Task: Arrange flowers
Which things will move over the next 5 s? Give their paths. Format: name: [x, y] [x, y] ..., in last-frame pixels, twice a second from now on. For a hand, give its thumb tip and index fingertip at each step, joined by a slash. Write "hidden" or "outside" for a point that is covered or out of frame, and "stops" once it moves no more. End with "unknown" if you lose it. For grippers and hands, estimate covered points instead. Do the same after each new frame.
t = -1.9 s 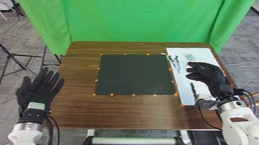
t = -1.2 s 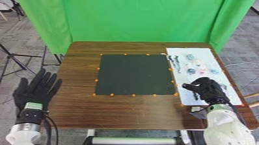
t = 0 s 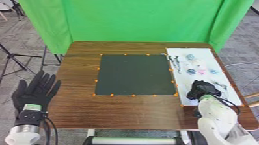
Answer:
short leafy green sprig: hidden [189, 89] [177, 80] [148, 78] [120, 80] [112, 87] stops
left hand: [23, 81]/[42, 71] [23, 81]/[42, 72] [22, 81]/[41, 72] [25, 81]/[43, 72] [28, 82]/[47, 72] [34, 86]/[57, 71] [51, 78]/[65, 71] [51, 78]/[65, 72] [47, 78]/[62, 72] [38, 78]/[55, 71] [32, 78]/[49, 71]
right hand: [189, 97]/[193, 89] [186, 94]/[190, 88] [173, 85]/[176, 79] [145, 82]/[147, 75] [119, 82]/[120, 75] [113, 90]/[112, 83] [113, 89]/[112, 83] [112, 89]/[112, 82] [112, 86]/[112, 77] [127, 77]/[129, 65] [161, 80]/[166, 70]

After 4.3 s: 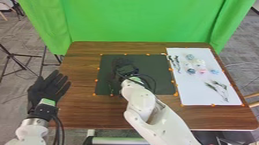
three-branched green stem: [219, 90] [219, 90] [219, 90] [219, 90] [218, 90] [211, 84] [184, 80] [151, 80] [135, 82] [130, 84] [130, 84]
left hand: [40, 77]/[57, 71] [35, 78]/[51, 71] [29, 79]/[46, 71] [23, 79]/[40, 70] [22, 83]/[40, 74] [24, 85]/[40, 76] [27, 85]/[45, 77] [33, 85]/[50, 78] [43, 85]/[58, 79] [51, 84]/[66, 79] [54, 85]/[68, 79]
right hand: [113, 77]/[114, 63] [148, 79]/[151, 68] [182, 81]/[189, 73] [216, 84]/[226, 78] [217, 92]/[222, 87] [213, 85]/[218, 82] [186, 80]/[192, 75] [152, 78]/[157, 71] [135, 82]/[139, 76] [130, 86]/[133, 79] [130, 86]/[134, 79]

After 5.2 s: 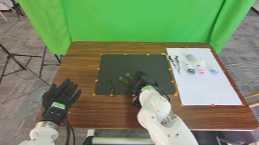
forked dark green stem: [175, 64] [175, 64] [175, 64] [175, 64] hidden hidden hidden [176, 65] [177, 67] [170, 72] [161, 85]
left hand: [54, 85]/[68, 79] [53, 84]/[68, 78] [53, 83]/[68, 77] [52, 83]/[67, 77] [48, 76]/[62, 70] [48, 68]/[63, 63] [49, 69]/[63, 64] [49, 72]/[64, 67] [48, 76]/[63, 70] [43, 74]/[58, 68] [44, 75]/[60, 69]
right hand: [131, 86]/[135, 79] [131, 86]/[135, 78] [130, 85]/[135, 77] [146, 76]/[152, 67] [160, 60]/[165, 53] [167, 58]/[172, 52] [170, 63]/[174, 57] [173, 66]/[176, 61] [172, 69]/[176, 63] [166, 74]/[169, 68] [156, 89]/[159, 83]

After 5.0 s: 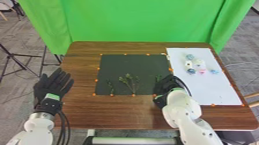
forked dark green stem: [161, 85] [160, 83] [160, 84] [160, 85] [158, 85] [156, 86] [153, 87] stops
left hand: [44, 75]/[60, 69] [46, 75]/[61, 70] [46, 76]/[61, 70] [46, 77]/[61, 71] [47, 77]/[62, 72] [49, 78]/[63, 73] [49, 79]/[64, 74] [48, 78]/[63, 72] stops
right hand: [156, 89]/[159, 83] [156, 85]/[159, 80] [156, 87]/[159, 81] [156, 88]/[159, 82] [154, 86]/[159, 81] [150, 84]/[157, 80] [150, 83]/[158, 78] [154, 81]/[163, 76] [168, 74]/[176, 69] [184, 72]/[189, 64] [187, 76]/[191, 70]

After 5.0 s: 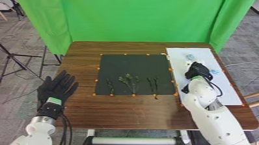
dark blue flower: hidden hidden [127, 62] hidden [104, 79] [104, 83] stops
left hand: [49, 77]/[64, 71] [45, 77]/[63, 71] [42, 76]/[60, 70] [48, 74]/[65, 68] [55, 74]/[72, 69] [56, 74]/[72, 69] [54, 75]/[70, 70] [51, 76]/[67, 71] [43, 76]/[60, 69] [40, 77]/[57, 70] [40, 77]/[57, 70]
right hand: [187, 76]/[191, 70] [177, 69]/[180, 62] [121, 66]/[122, 59] [104, 75]/[102, 68] [103, 80]/[101, 74] [107, 81]/[105, 74] [131, 75]/[132, 64] [154, 69]/[159, 53] [189, 67]/[195, 55] [196, 74]/[200, 67] [198, 74]/[201, 67]

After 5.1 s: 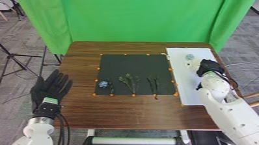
pink flower: hidden hidden [121, 64] [113, 70] [110, 75] stops
left hand: [40, 77]/[57, 70] [46, 78]/[62, 71] [55, 74]/[70, 69] [57, 70]/[72, 64] [59, 68]/[74, 63] [59, 69]/[73, 64] [54, 70]/[69, 64] [51, 70]/[67, 64] [51, 72]/[67, 65] stops
right hand: [198, 73]/[201, 67] [160, 63]/[161, 55] [120, 66]/[118, 58] [113, 72]/[109, 64] [110, 76]/[106, 68] [110, 77]/[105, 67] [124, 68]/[124, 56] [167, 58]/[172, 47] [198, 69]/[203, 60] [206, 74]/[211, 67] [210, 75]/[214, 69]

